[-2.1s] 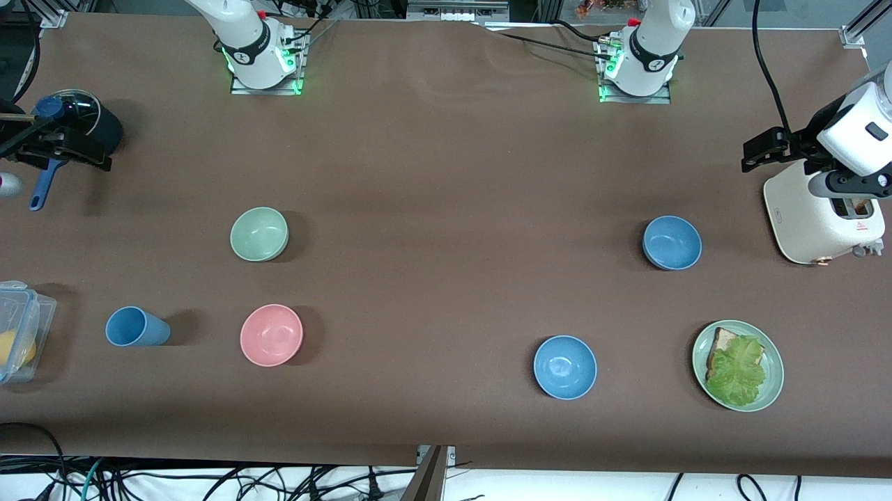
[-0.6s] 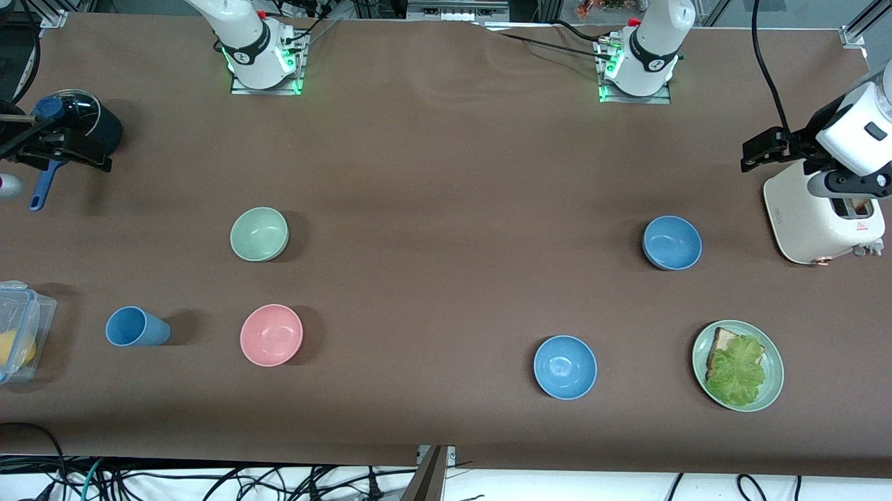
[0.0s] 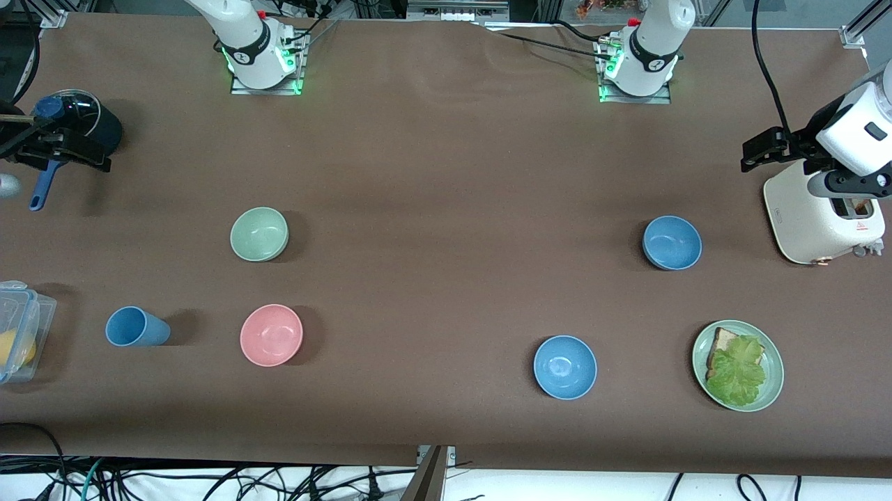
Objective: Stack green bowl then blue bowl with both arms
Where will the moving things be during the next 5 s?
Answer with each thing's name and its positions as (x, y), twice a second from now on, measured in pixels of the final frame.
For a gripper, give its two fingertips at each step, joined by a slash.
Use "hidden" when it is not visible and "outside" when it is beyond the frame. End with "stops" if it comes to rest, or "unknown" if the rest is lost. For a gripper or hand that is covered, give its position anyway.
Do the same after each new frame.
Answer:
robot's right gripper: (49, 165)/(106, 167) (48, 165)/(105, 167) (48, 165)/(105, 167) (53, 169)/(109, 171) (83, 196)/(131, 200) (144, 227)/(181, 231) (184, 233)/(216, 238) (207, 233)/(238, 237) (215, 227)/(246, 230) (230, 226)/(243, 227) (236, 231)/(237, 231)

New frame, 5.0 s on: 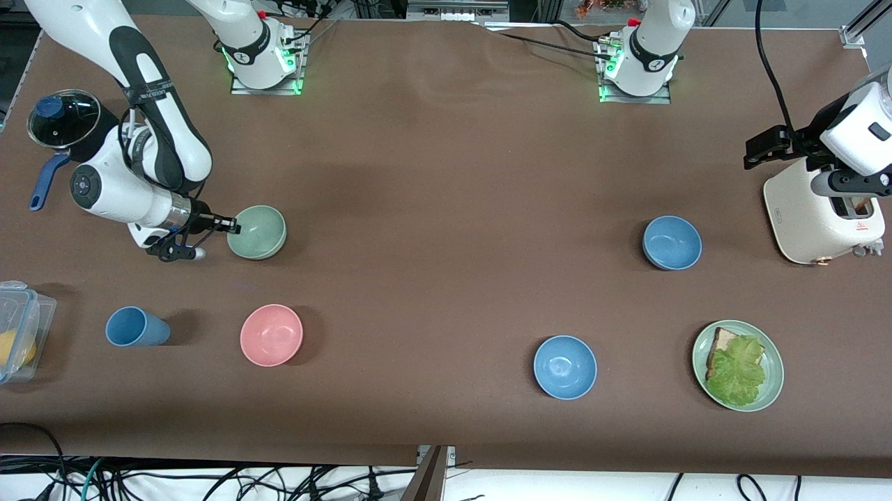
green bowl: (256, 232) (284, 245) (356, 242) (428, 238) (462, 230) (472, 227) stops
robot's right gripper: (236, 230)/(237, 230) (257, 244)/(259, 244) (345, 238)/(346, 238) (413, 230)/(415, 230) (440, 220)/(442, 221) (448, 218)/(452, 219) (430, 225)/(458, 236) (347, 255)/(387, 258) (223, 265)/(267, 264) (125, 236)/(172, 239) (75, 226)/(128, 226)

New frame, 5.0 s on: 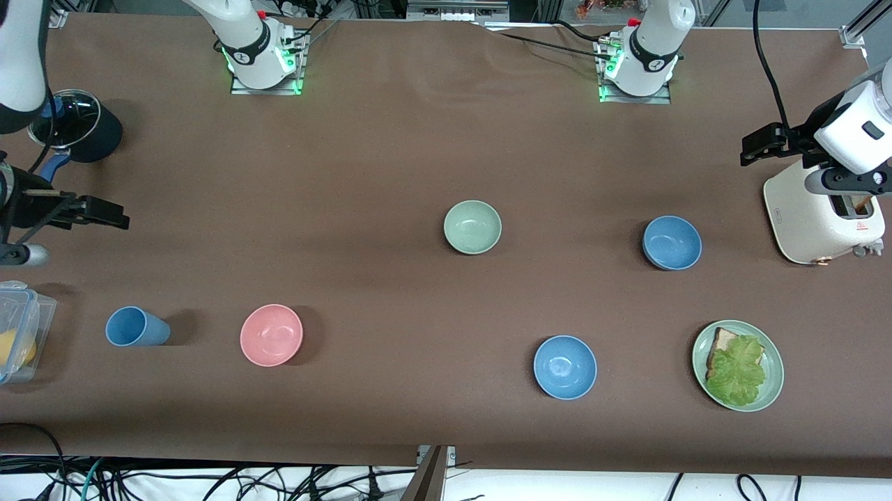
blue bowl: (672, 244) (672, 244) (672, 244) (672, 244) (672, 244) (672, 244) (672, 244) (677, 234) (676, 235) (670, 236) (620, 230)
robot's left gripper: (744, 160)/(801, 161) (744, 159)/(801, 161) (745, 160)/(802, 161) (746, 163)/(802, 164) (761, 219)/(808, 218) (697, 228)/(733, 228) (682, 232)/(716, 229) (686, 233)/(697, 232) (693, 234)/(695, 234) (698, 232)/(700, 231) (641, 228)/(643, 228)
robot's right gripper: (73, 224)/(125, 224) (58, 202)/(111, 200) (39, 185)/(96, 184) stops

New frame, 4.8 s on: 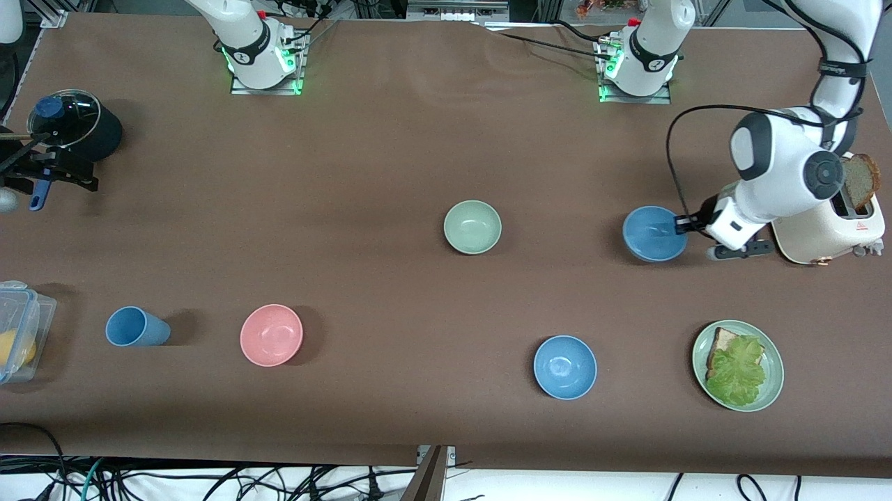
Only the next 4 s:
blue bowl: (655, 234) (565, 225) (515, 217) (481, 214) (473, 217) (472, 224) stops
robot's left gripper: (673, 230)/(676, 230) (585, 222)/(587, 222) (523, 211)/(525, 211) (499, 210)/(501, 210) (494, 211)/(496, 211) (494, 213)/(496, 213) (480, 219)/(505, 214) (561, 218)/(597, 208) (675, 197)/(717, 190)

